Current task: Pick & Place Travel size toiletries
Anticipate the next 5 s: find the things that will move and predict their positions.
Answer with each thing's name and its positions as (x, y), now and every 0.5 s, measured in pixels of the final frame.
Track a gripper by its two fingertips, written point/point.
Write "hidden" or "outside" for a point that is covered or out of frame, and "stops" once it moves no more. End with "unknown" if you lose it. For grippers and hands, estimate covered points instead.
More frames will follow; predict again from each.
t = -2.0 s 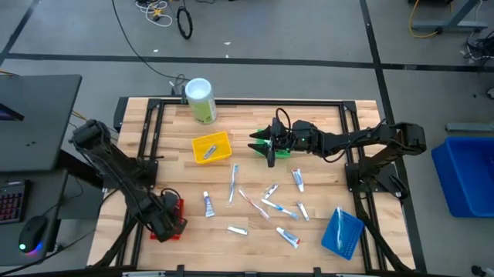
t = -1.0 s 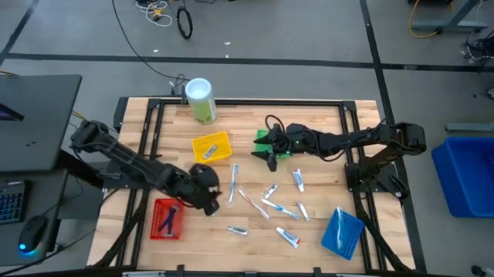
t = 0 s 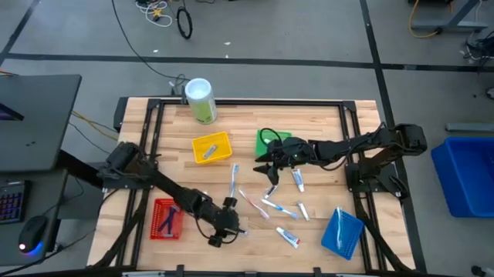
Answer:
silver nail clipper: (237, 230) hidden hidden hidden hidden hidden (215, 155) stops
small toothpaste tube: (298, 180) (298, 180) (298, 180) (298, 180) (298, 180) (298, 180) hidden hidden (294, 178) (286, 171) (277, 147)
robot's left gripper: (239, 225)/(235, 235) (238, 227)/(237, 232) (226, 182)/(227, 185) (211, 143)/(213, 145) (210, 145)/(213, 148) (211, 144)/(215, 150) (233, 129)/(237, 134) (242, 127)/(246, 133) stops
robot's right gripper: (254, 170)/(256, 162) (254, 174)/(256, 164) (254, 173)/(256, 162) (254, 172)/(256, 162) (254, 173)/(256, 163) (261, 178)/(263, 168) (296, 181)/(302, 175) (297, 185)/(305, 179) (300, 182)/(305, 178) (289, 179)/(292, 176) (274, 150)/(277, 146)

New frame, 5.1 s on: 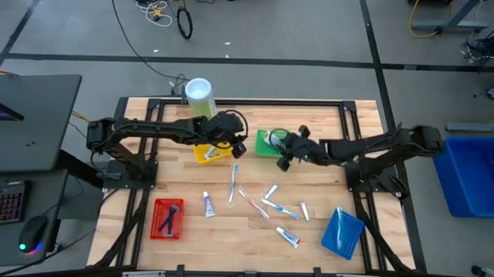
small toothpaste tube: (275, 141) (273, 146) (271, 151) stops
blue and white toothbrush: (279, 209) (279, 209) (279, 209) (279, 209) (279, 209) (279, 209) (279, 209) (290, 214) (303, 222) (318, 227) (337, 226)
robot's right gripper: (275, 144)/(278, 140) (274, 146)/(277, 142) (277, 150)/(281, 144) (274, 161)/(280, 151) (273, 198)/(278, 189) (278, 210)/(281, 200) (279, 207)/(281, 201) (277, 208)/(278, 205) (289, 218)/(289, 216) (322, 234)/(323, 233) (337, 229)/(339, 228)

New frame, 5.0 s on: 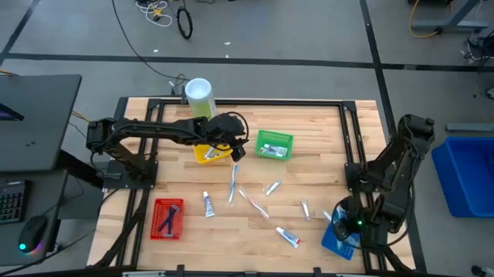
robot's left gripper: (245, 134)/(248, 140) (245, 134)/(248, 140) (245, 134)/(248, 140) (245, 134)/(248, 141) (248, 161)/(248, 169) (233, 177)/(235, 185) (228, 171)/(233, 177) (229, 175)/(233, 182) (235, 174)/(239, 180) (244, 168)/(248, 175) (252, 168)/(253, 176)
robot's right gripper: (337, 229)/(339, 228) (339, 230)/(341, 228) (339, 232)/(346, 228) (317, 214)/(321, 211) (295, 180)/(299, 174) (272, 169)/(275, 158) (267, 163)/(269, 153) (269, 175)/(270, 167) (278, 186)/(276, 176) (277, 191)/(275, 181) (275, 187)/(274, 183)

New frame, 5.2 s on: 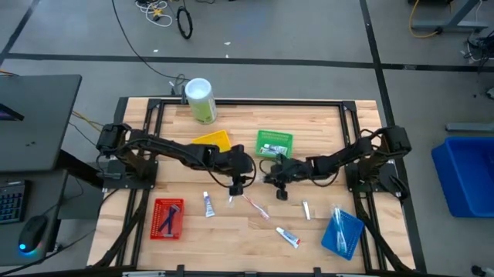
wrapped silver nail clipper: (266, 179) (262, 178) (259, 176) (256, 176) hidden hidden (213, 146) (216, 149) hidden hidden hidden
robot's left gripper: (252, 171)/(252, 178) (254, 171)/(253, 181) (254, 172)/(253, 178) (252, 173)/(252, 176) (223, 150)/(224, 152) (209, 142)/(210, 144) (208, 148)/(210, 151) (209, 146)/(212, 151) (222, 138)/(226, 143) (231, 135)/(234, 141) (228, 139)/(231, 144)
robot's right gripper: (265, 182)/(265, 179) (258, 178)/(258, 175) (257, 178)/(257, 175) (257, 178)/(257, 173) (256, 173)/(259, 163) (257, 178)/(259, 167) (259, 178)/(261, 168) (267, 180)/(268, 170) (290, 185)/(293, 176) (283, 217)/(284, 208) (280, 237)/(283, 227)

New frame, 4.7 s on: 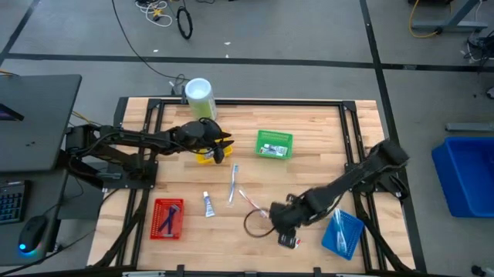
toothpaste tube with red mark: (289, 237) (289, 237) (289, 236) (283, 234) hidden hidden hidden (276, 146) hidden (276, 146) (276, 146)
robot's right gripper: (281, 231)/(283, 222) (281, 235)/(285, 225) (283, 230)/(284, 226) (271, 226)/(272, 221) (271, 174)/(272, 170) (273, 146)/(273, 142) (265, 147)/(265, 142) (263, 153)/(263, 145) (268, 160)/(269, 152) (282, 177)/(283, 170) (267, 190)/(268, 183)

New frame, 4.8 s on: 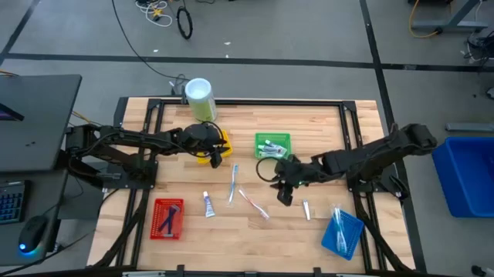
pink and white toothbrush: (254, 204) (254, 204) (254, 204) (255, 202) (269, 194) (311, 197) (330, 220) (338, 226) stops
robot's left gripper: (227, 143)/(229, 148) (231, 131)/(234, 137) stops
robot's right gripper: (271, 186)/(273, 180) (259, 195)/(260, 188) (248, 201)/(251, 193) (250, 202)/(251, 196) (261, 196)/(261, 194) (295, 194)/(296, 193) (321, 216)/(322, 216) (335, 217)/(336, 216) (330, 221)/(336, 218) (339, 230)/(346, 226) (340, 243)/(344, 240)

